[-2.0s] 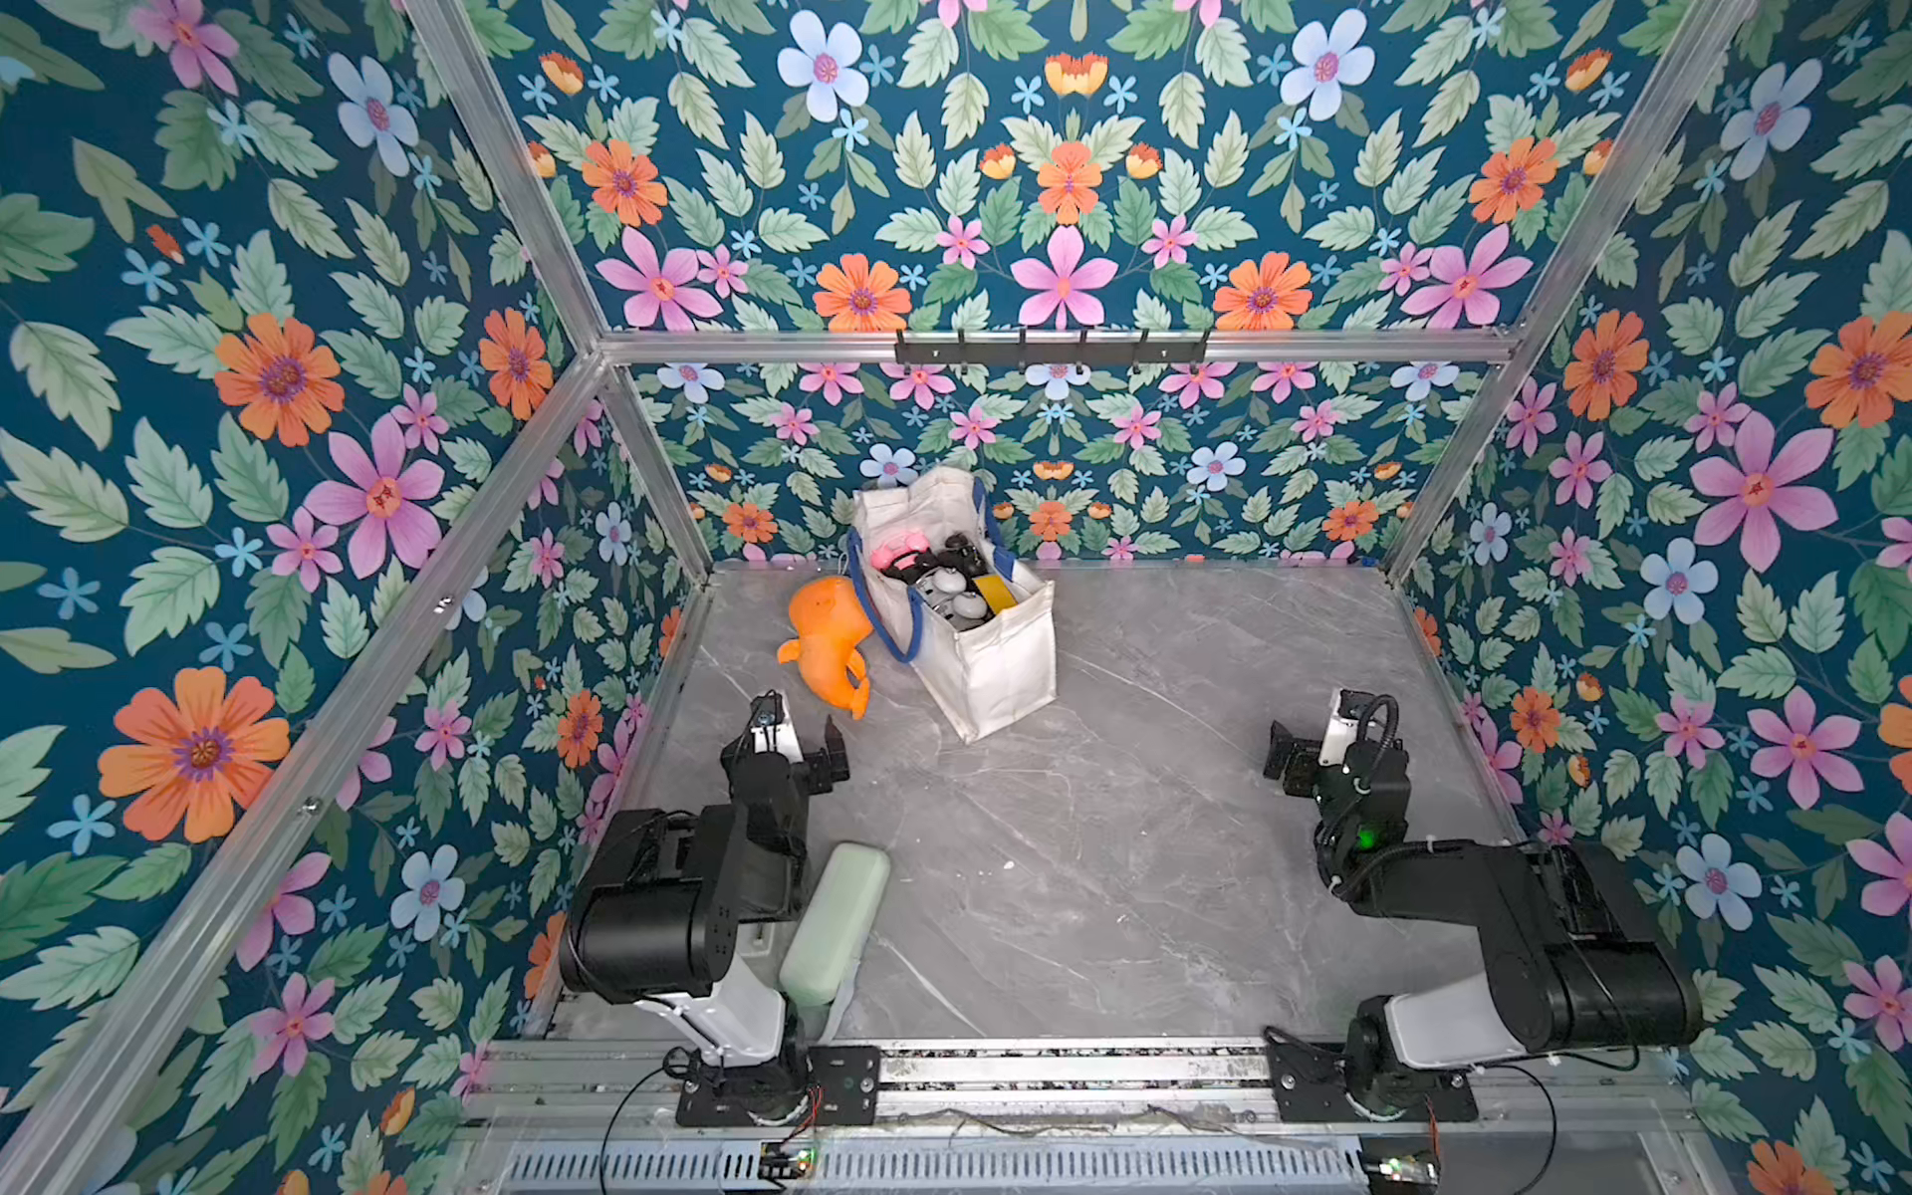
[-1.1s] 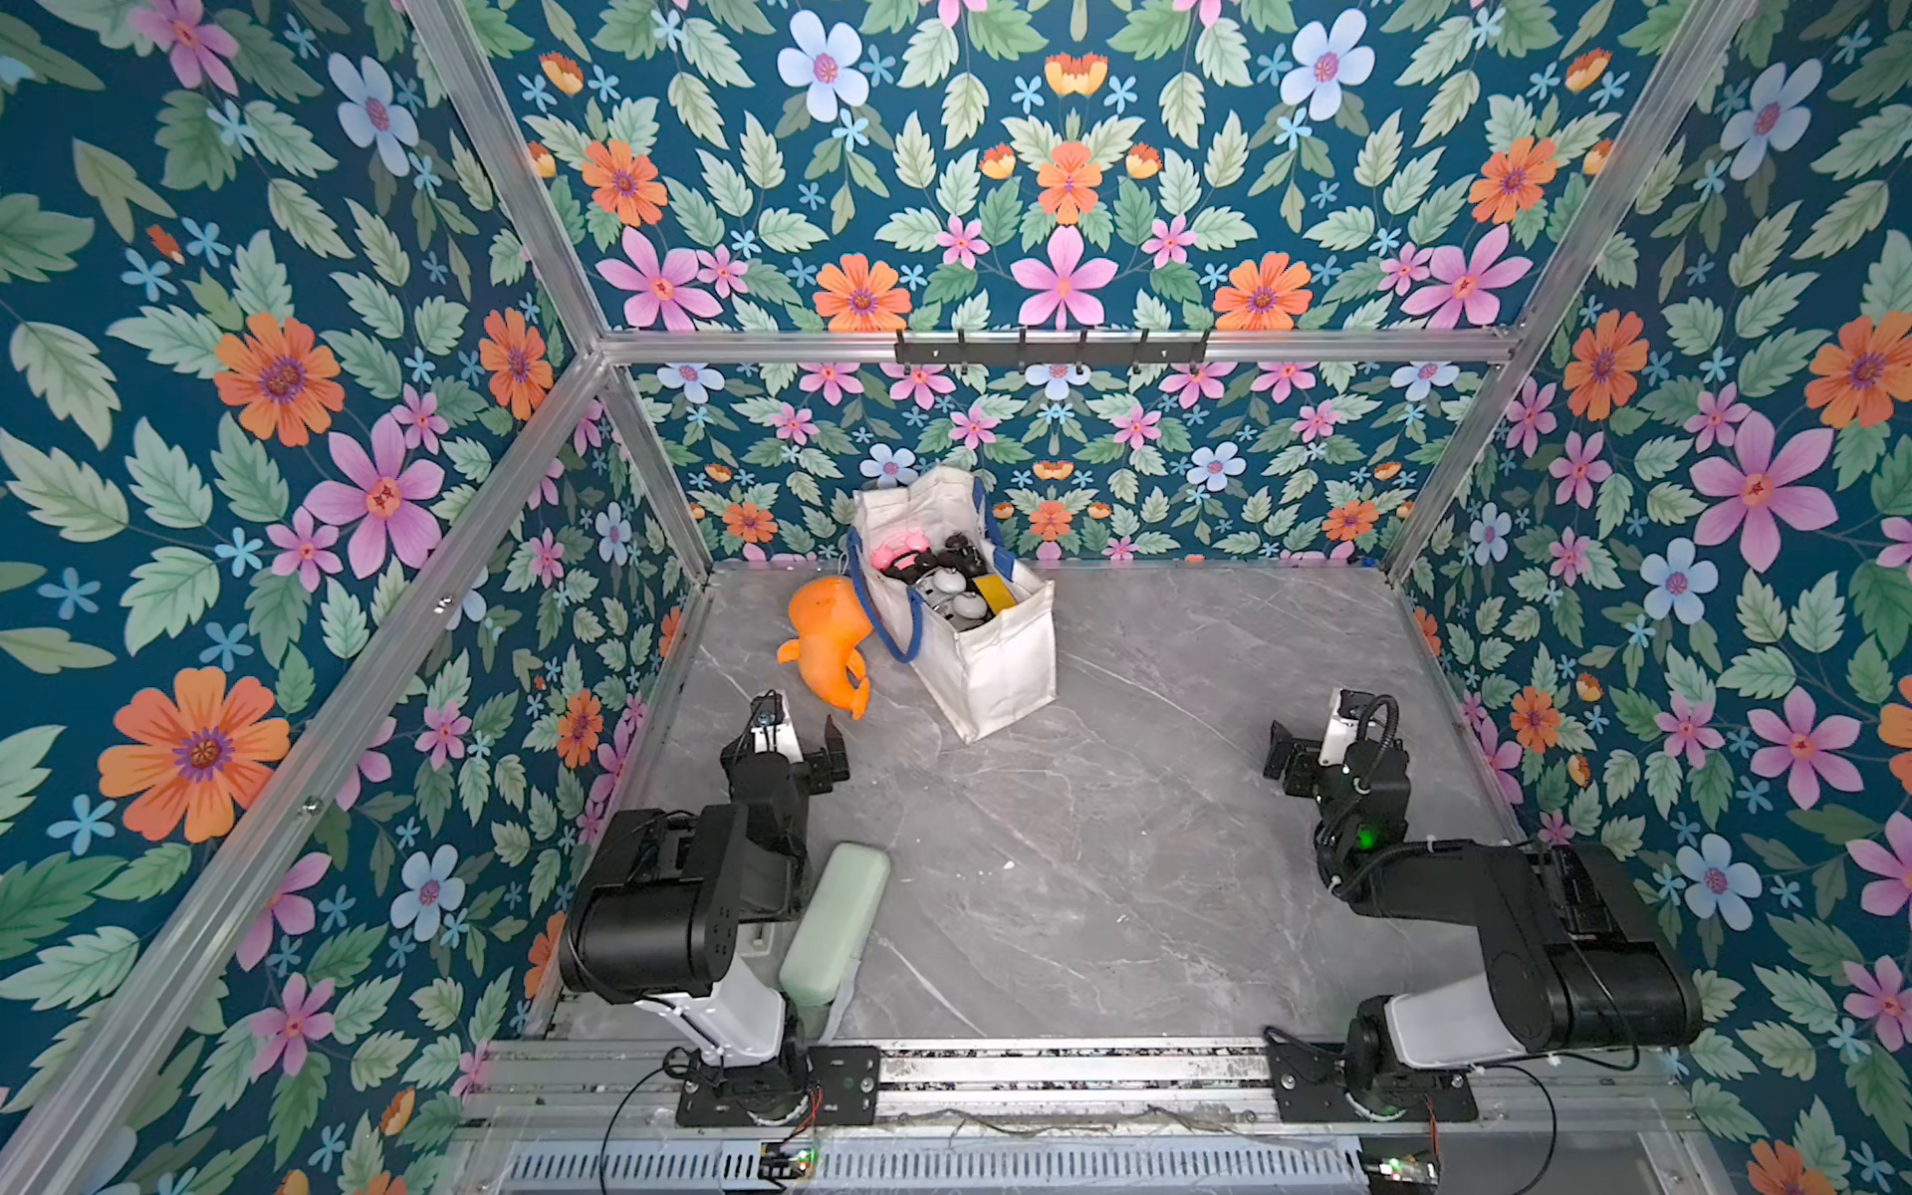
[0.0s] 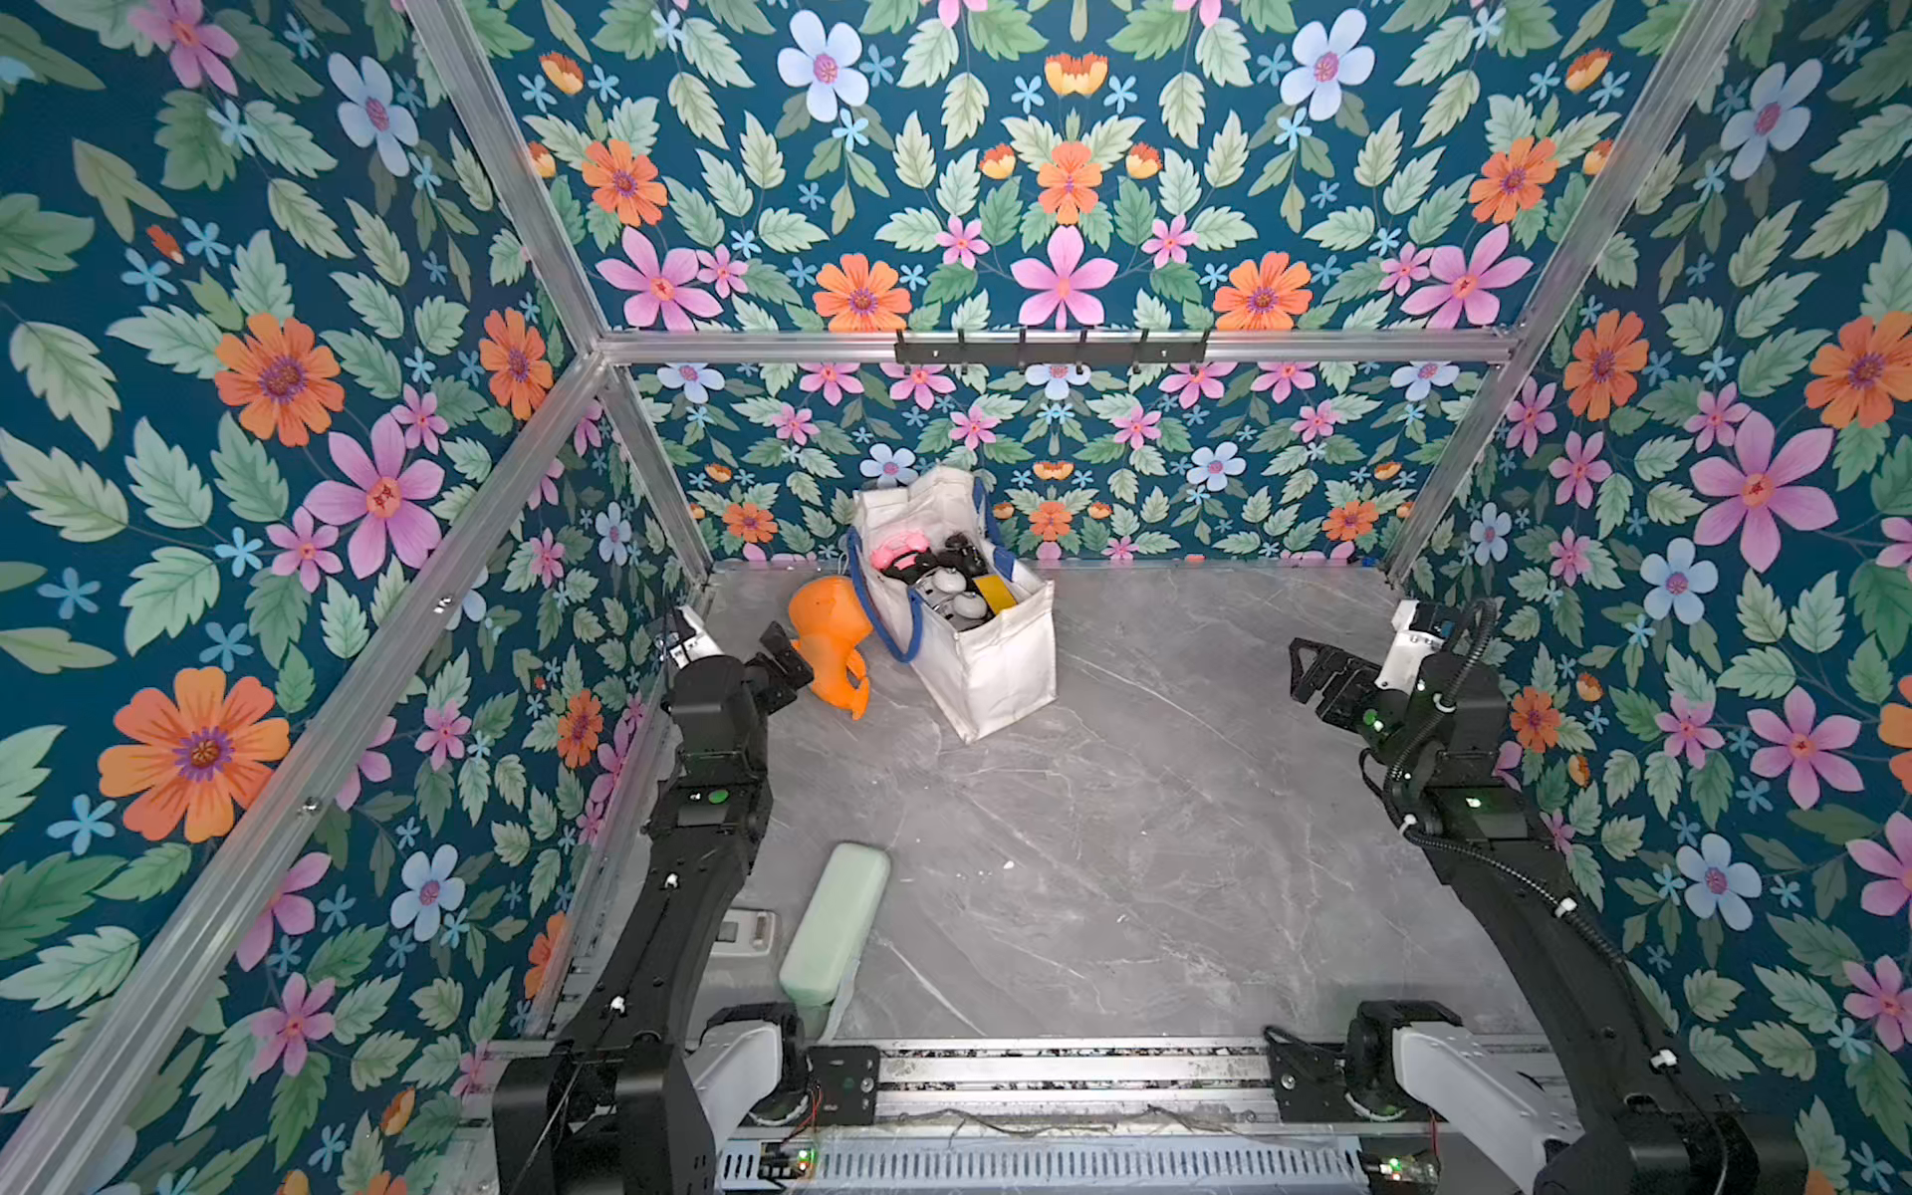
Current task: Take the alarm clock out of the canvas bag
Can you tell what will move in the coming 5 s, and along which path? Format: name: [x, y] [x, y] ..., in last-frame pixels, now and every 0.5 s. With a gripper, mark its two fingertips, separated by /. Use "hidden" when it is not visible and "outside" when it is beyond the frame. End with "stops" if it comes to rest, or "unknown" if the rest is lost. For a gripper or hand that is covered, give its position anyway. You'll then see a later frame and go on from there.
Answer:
white canvas bag with blue handles: [956, 609] [956, 609] [956, 609] [978, 618] [1047, 660] [1110, 722] [1118, 730] [1120, 729] [1102, 732] stops
round black alarm clock: [962, 556] [962, 556] [962, 556] [970, 564] [1027, 606] [1128, 668] [1142, 681] [1144, 684] [1135, 681] stops
yellow rectangular alarm clock: [995, 595] [995, 595] [995, 595] [1009, 606] [1071, 648] [1142, 729] [1149, 743] [1150, 747] [1135, 744] [1135, 744] [1120, 747]
white twin-bell alarm clock: [953, 597] [953, 597] [953, 597] [975, 617] [1038, 655] [1084, 721] [1089, 728] [1090, 726] [1072, 726] stops
pink alarm clock: [899, 553] [899, 553] [899, 553] hidden hidden [1079, 642] [1087, 644] [1090, 642] [1081, 645] stops
small black twin-bell clock: [917, 568] [917, 568] [917, 568] hidden hidden [1079, 669] [1085, 673] [1087, 672] [1079, 672] stops
robot's left gripper: [702, 669]/[765, 633] [842, 583]/[886, 556] [885, 588]/[909, 575] [934, 601]/[934, 601] [1013, 648]/[1013, 648] [1046, 701]/[1046, 701] [1045, 689]/[1045, 689] [1051, 681]/[1051, 681] [1032, 648]/[1045, 651] [970, 649]/[1016, 657] [990, 668]/[990, 668]
robot's right gripper: [1296, 643]/[1360, 669] [1232, 676]/[1277, 700] [1225, 686]/[1271, 709] [1228, 686]/[1274, 706] [1236, 679]/[1283, 697] [1221, 697]/[1264, 716] [1187, 703]/[1233, 720] [1203, 715]/[1232, 729] [1201, 711]/[1212, 717] stops

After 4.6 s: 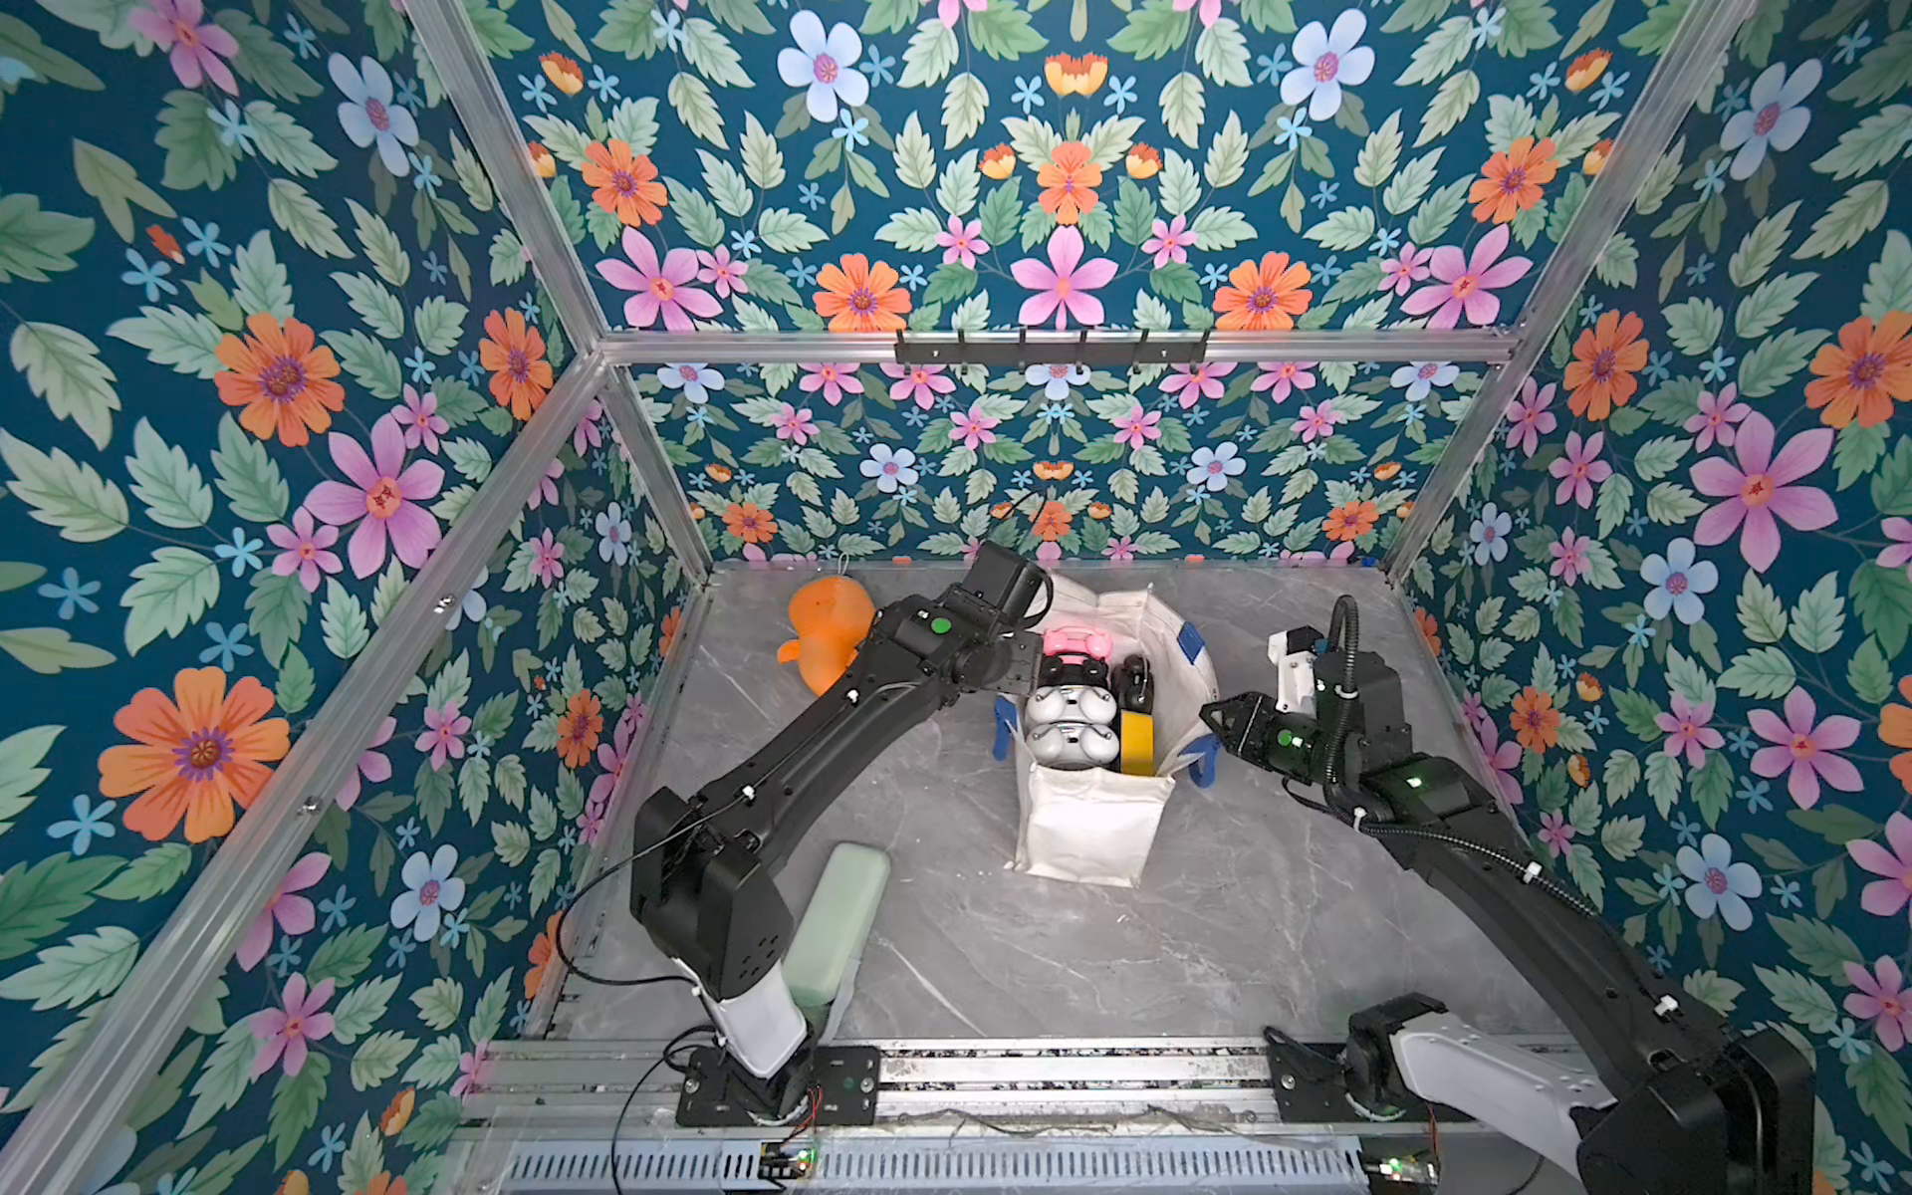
round black alarm clock: [1135, 681] [1119, 685] [1107, 689] [1107, 695] [1116, 706] [1132, 721] stops
yellow rectangular alarm clock: [1135, 744] [1115, 748] [1100, 752] [1099, 757] [1107, 765] stops
pink alarm clock: [1075, 645] [1070, 638] [1071, 634] [1081, 639] [1096, 649] [1116, 659] stops
small black twin-bell clock: [1072, 672] [1063, 667] [1061, 664] [1069, 668] [1082, 675] [1099, 686] stops
robot's left gripper: [975, 655]/[1019, 663] [992, 661]/[992, 661] [997, 630]/[997, 630] [1022, 636]/[1022, 636] [1039, 640]/[1039, 640] [1065, 643]/[1065, 643] stops
robot's right gripper: [1201, 711]/[1212, 716] [1198, 706]/[1217, 715] [1212, 703]/[1235, 706] [1134, 705]/[1156, 706] [1132, 712]/[1155, 719] [1151, 722]/[1173, 733] [1156, 721]/[1180, 737] [1160, 723]/[1186, 742] [1154, 724]/[1182, 745] [1141, 723]/[1160, 739] [1137, 718]/[1147, 727]

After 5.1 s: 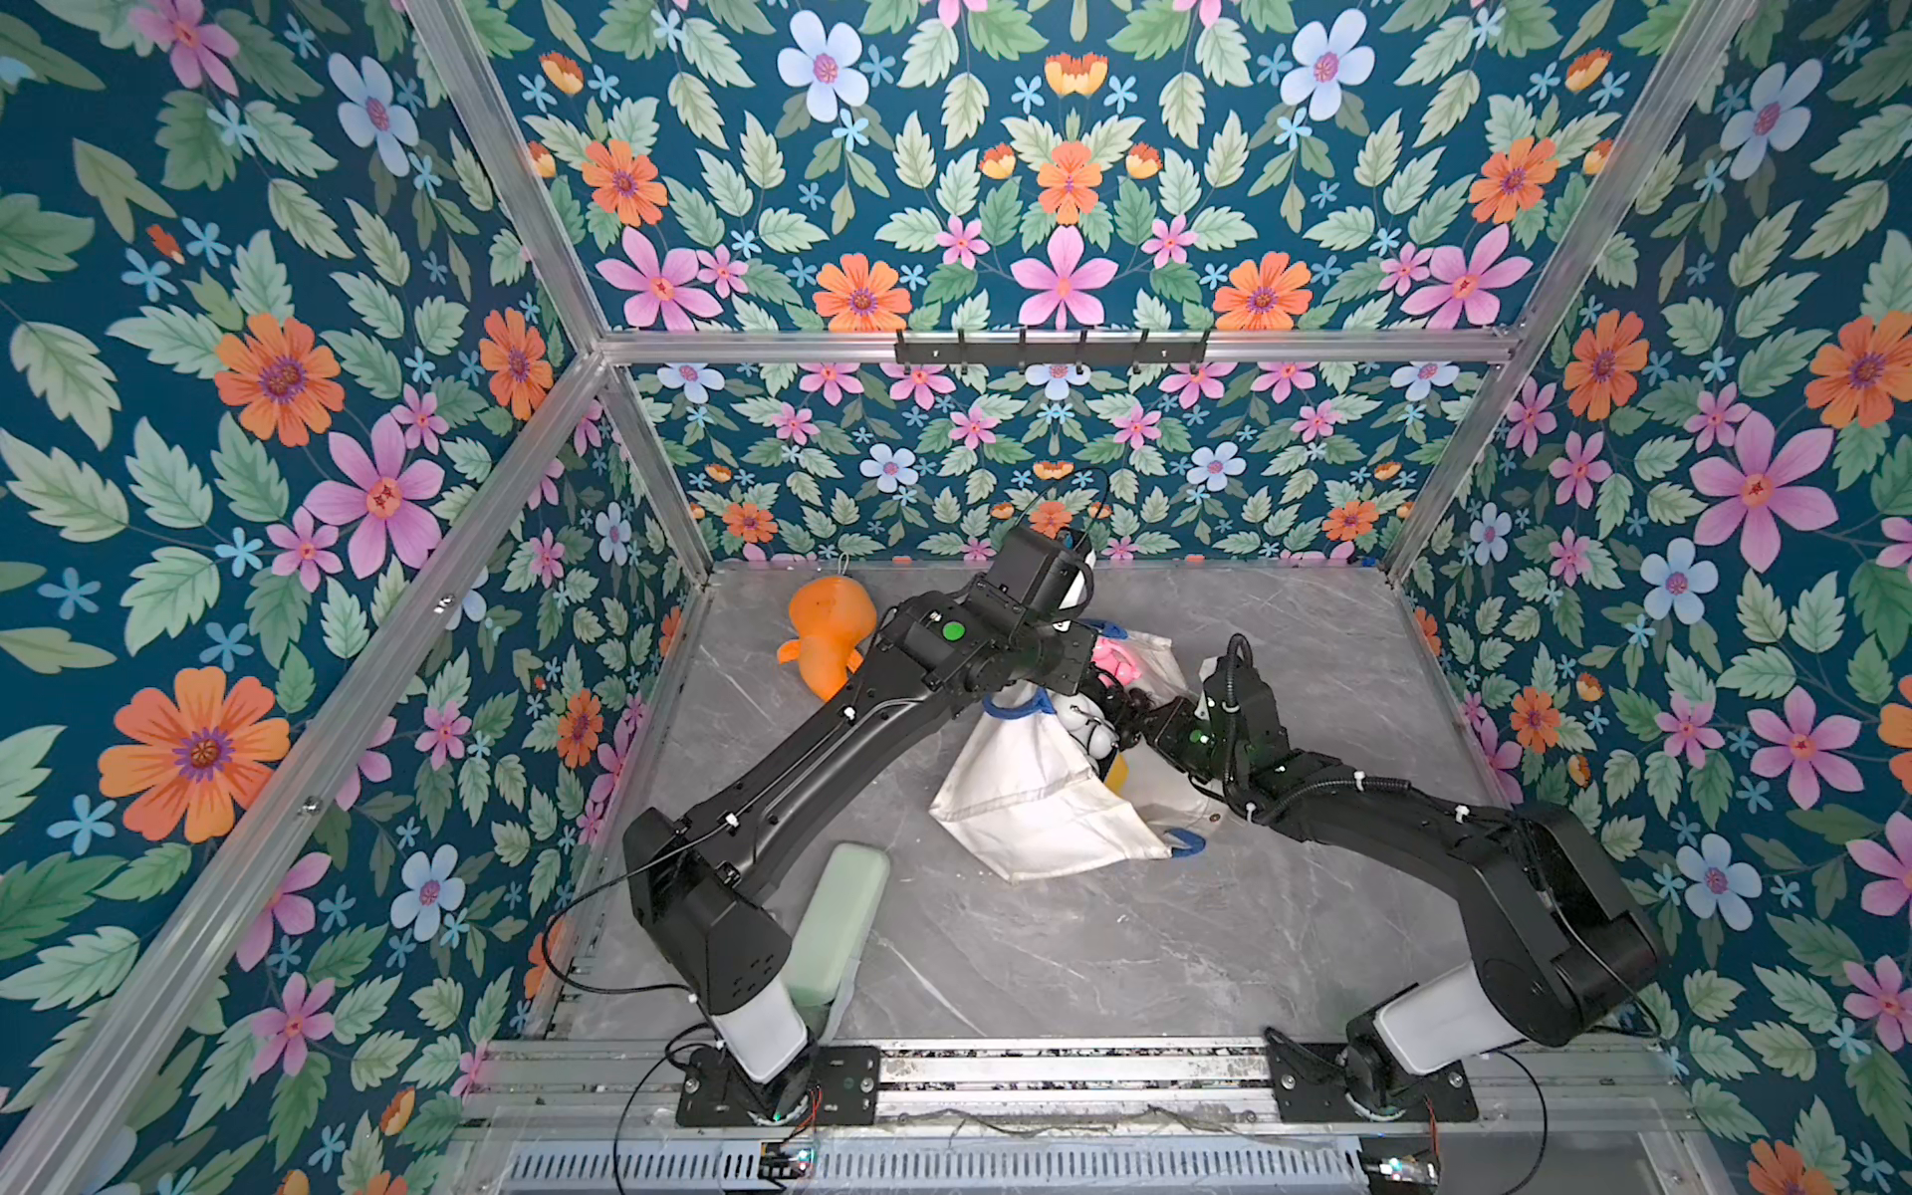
round black alarm clock: [1129, 717] [1127, 714] [1125, 710] [1134, 715] [1147, 730] [1144, 732] [1150, 726] [1176, 723] [1273, 725] [1328, 727] [1327, 730]
robot's left gripper: [1071, 647]/[1071, 647] [1075, 649]/[1075, 649] [1073, 650]/[1073, 650] [1052, 644]/[1052, 644] [1049, 639]/[1049, 639] [1051, 639]/[1051, 639] [1049, 640]/[1049, 640] [1033, 630]/[1033, 630] stops
robot's right gripper: [1137, 718]/[1145, 725] [1138, 708]/[1145, 714] [1134, 704]/[1135, 705] [1153, 692]/[1154, 693] [1166, 717]/[1168, 717] [1157, 730]/[1164, 734] [1166, 728]/[1168, 729] [1184, 716]/[1187, 717] [1280, 716]/[1282, 716] [1356, 732]/[1359, 733] [1327, 722]/[1330, 723]

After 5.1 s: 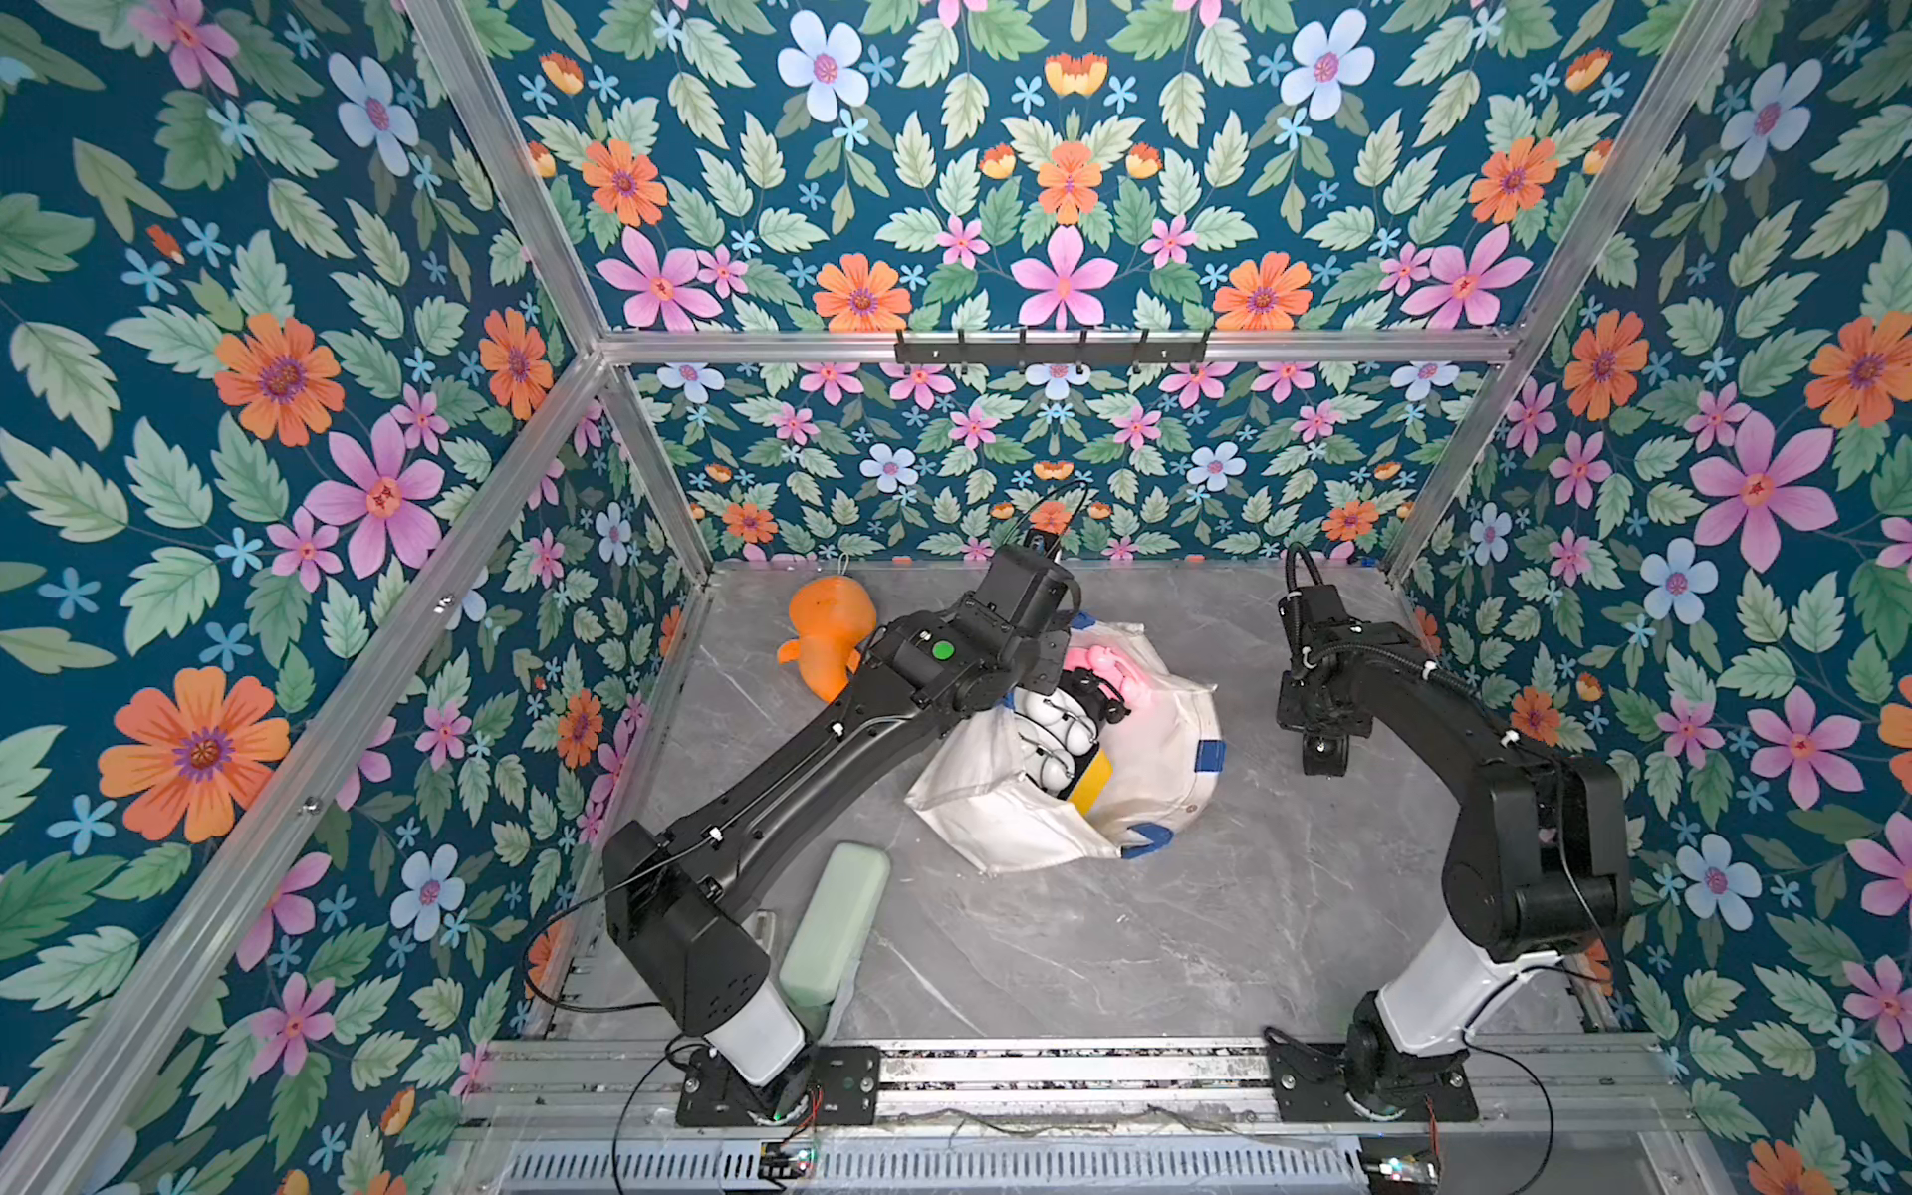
white canvas bag with blue handles: [1064, 747] [1064, 747] [1064, 747] [1064, 747] [1064, 747] [1066, 752] [1067, 761] [1057, 757] [1046, 752] [1023, 737] [1007, 726]
white twin-bell alarm clock: [1049, 738] [1049, 738] [1049, 740] [1047, 743] [1046, 744] [1053, 746] [1060, 747] [1052, 741] [1043, 734] [1025, 720] [1013, 709]
pink alarm clock: [1102, 675] [1102, 675] [1102, 675] [1102, 675] [1102, 675] [1107, 678] [1113, 683] [1108, 683] [1102, 682] [1076, 668] [1058, 657]
small black twin-bell clock: [1090, 696] [1090, 696] [1090, 696] [1090, 696] [1090, 696] [1093, 701] [1099, 707] [1092, 705] [1084, 700] [1062, 687] [1046, 678]
robot's left gripper: [1030, 638]/[1030, 638] [1031, 638]/[1031, 638] [1030, 641]/[1030, 641] [1026, 643]/[1026, 643] [1028, 641]/[1028, 641] [1037, 648]/[1037, 648] [1048, 633]/[1048, 633] [1040, 624]/[1040, 624] [1020, 614]/[1020, 614] [966, 606]/[966, 606] [969, 606]/[969, 606]
robot's right gripper: [1321, 725]/[1325, 725] [1301, 718]/[1307, 718] [1271, 728]/[1287, 729] [1261, 735]/[1279, 737] [1263, 718]/[1300, 724] [1250, 698]/[1282, 710] [1144, 706]/[1160, 713] [1143, 761]/[1160, 774] [1106, 768]/[1130, 785] [1067, 755]/[1098, 776] [1043, 750]/[1078, 772]

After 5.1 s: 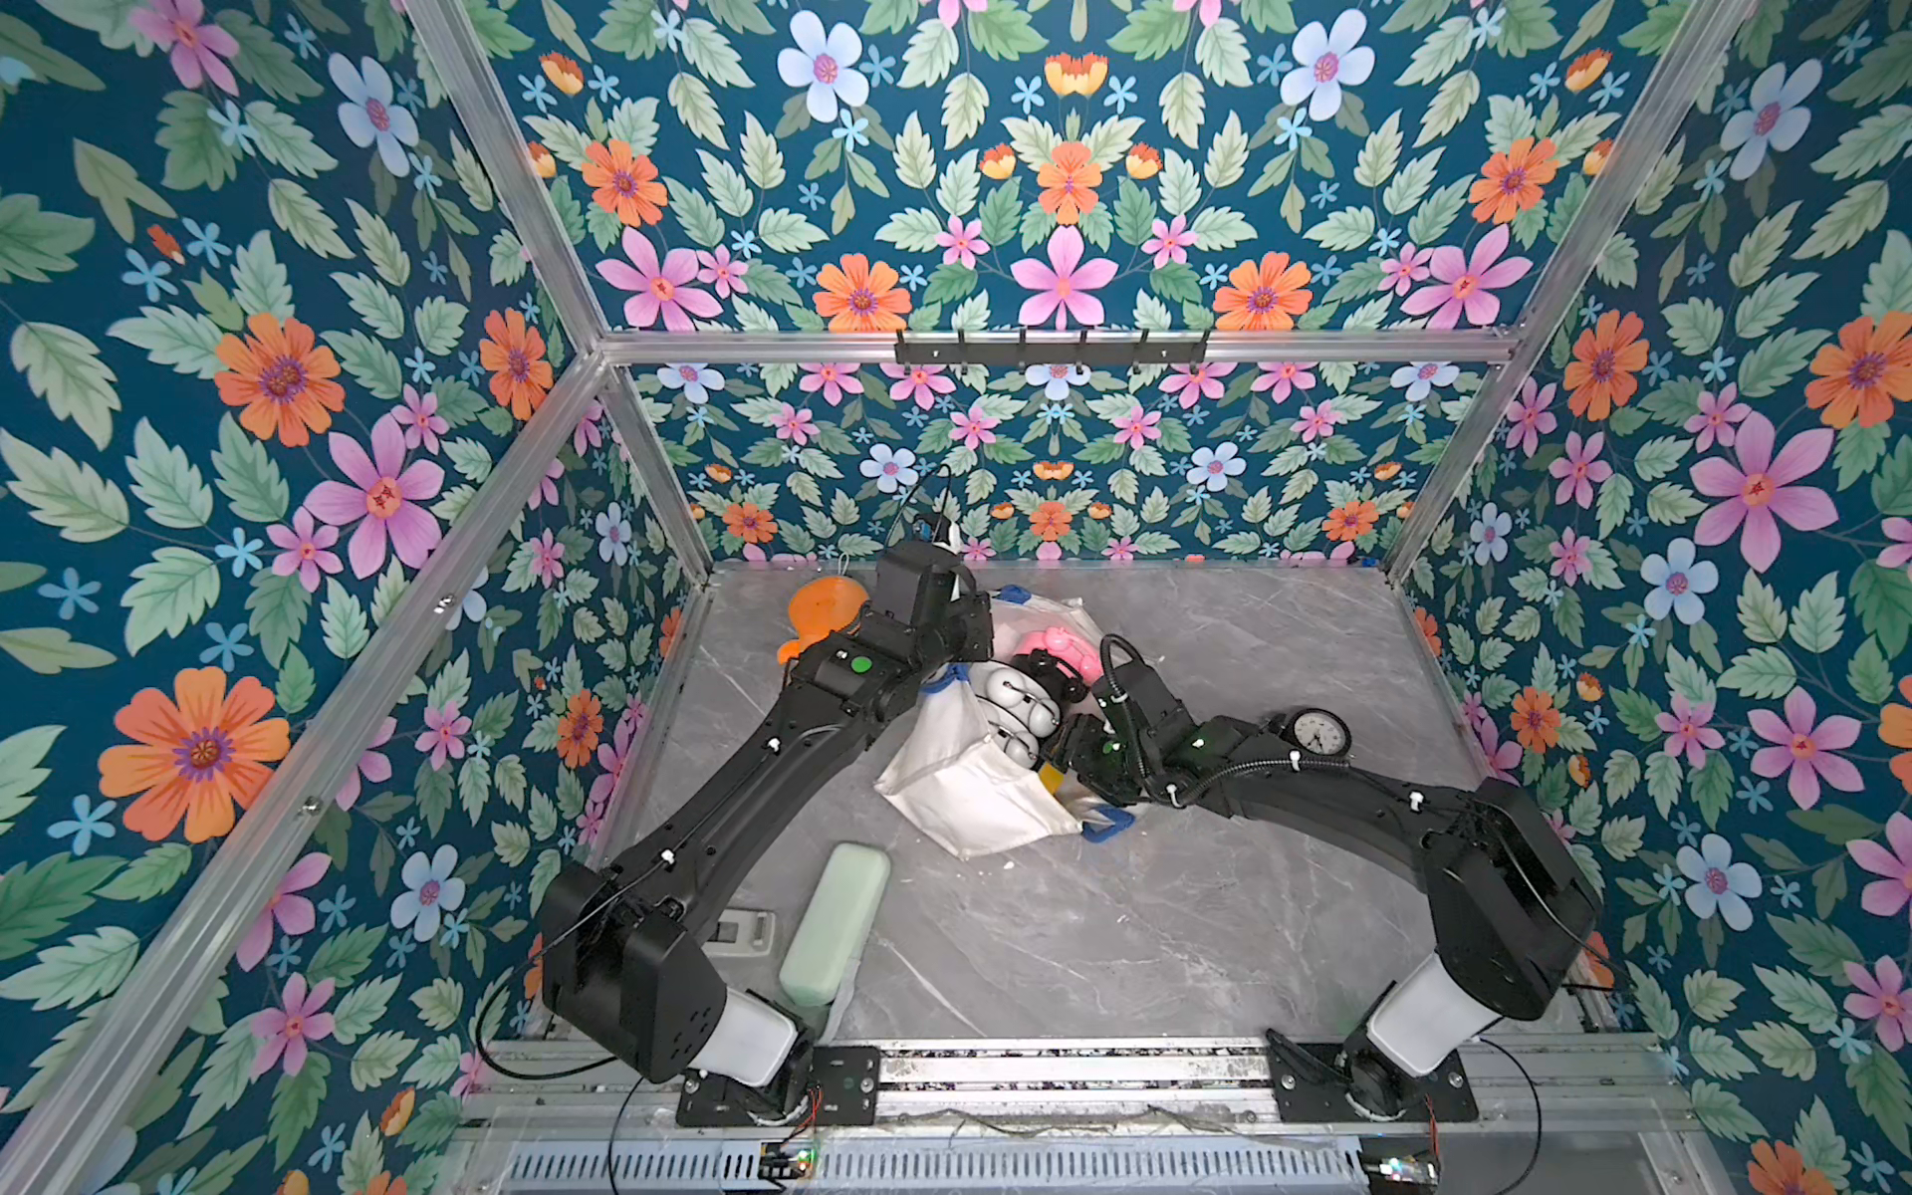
yellow rectangular alarm clock: [1061, 774] [1066, 773] [1064, 767] [1070, 761] [1072, 751] [1093, 716] [1182, 696] [1314, 763] [1328, 835] [1292, 826] [1304, 808]
robot's right gripper: [1043, 752]/[1078, 774] [1040, 755]/[1074, 777] [1028, 746]/[1047, 762] [1046, 736]/[1070, 750] [1065, 703]/[1090, 714] [1083, 668]/[1111, 675] [1160, 635]/[1192, 636] [1299, 704]/[1338, 704] [1297, 791]/[1334, 786] [1264, 787]/[1297, 779] [1281, 773]/[1312, 762]

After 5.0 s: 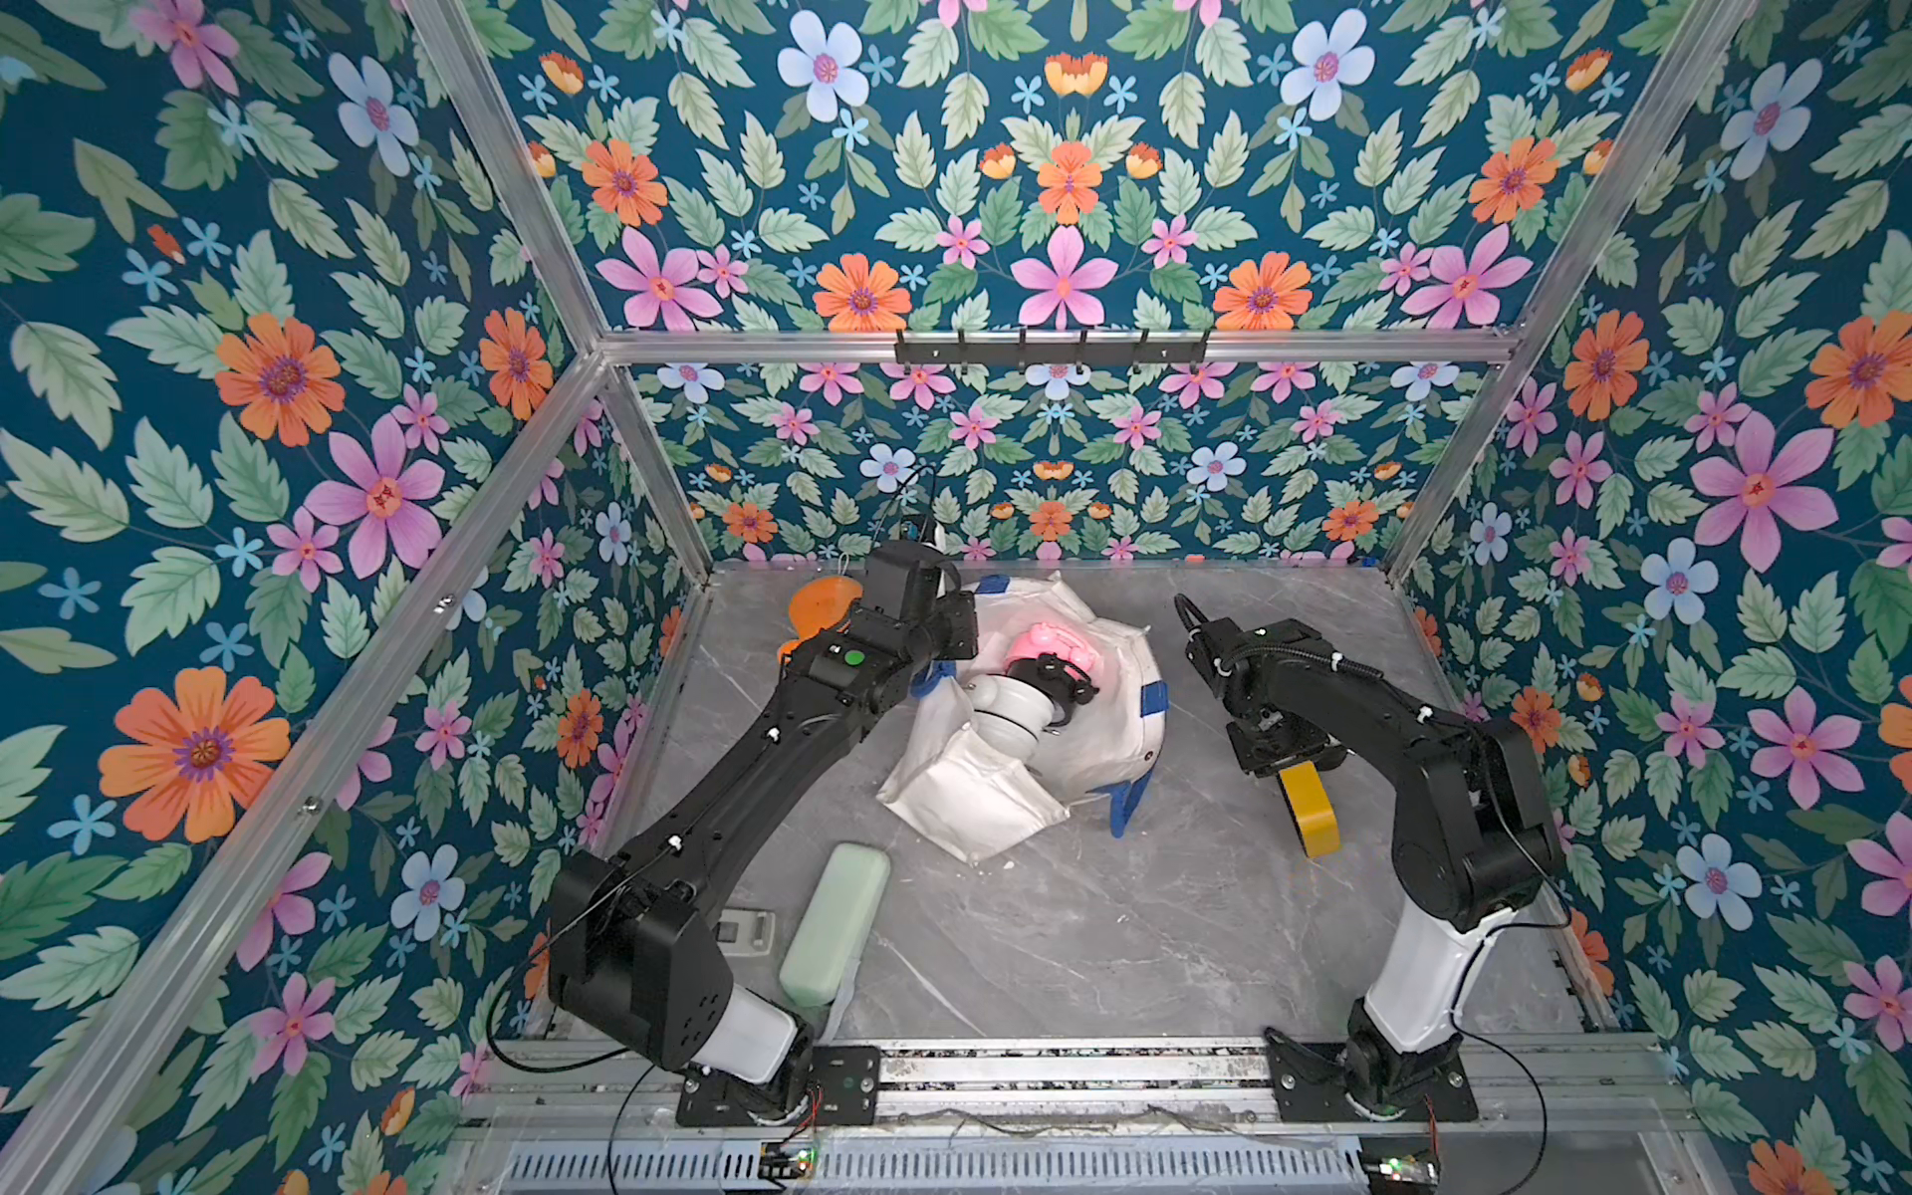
robot's right gripper: [1283, 772]/[1314, 761] [1301, 762]/[1331, 752] [1284, 765]/[1314, 756] [1284, 767]/[1314, 758] [1269, 776]/[1305, 767] [1253, 776]/[1302, 767] [1245, 782]/[1300, 774] [1248, 795]/[1310, 786] [1237, 790]/[1304, 783] [1221, 721]/[1293, 724] [1117, 691]/[1171, 684]

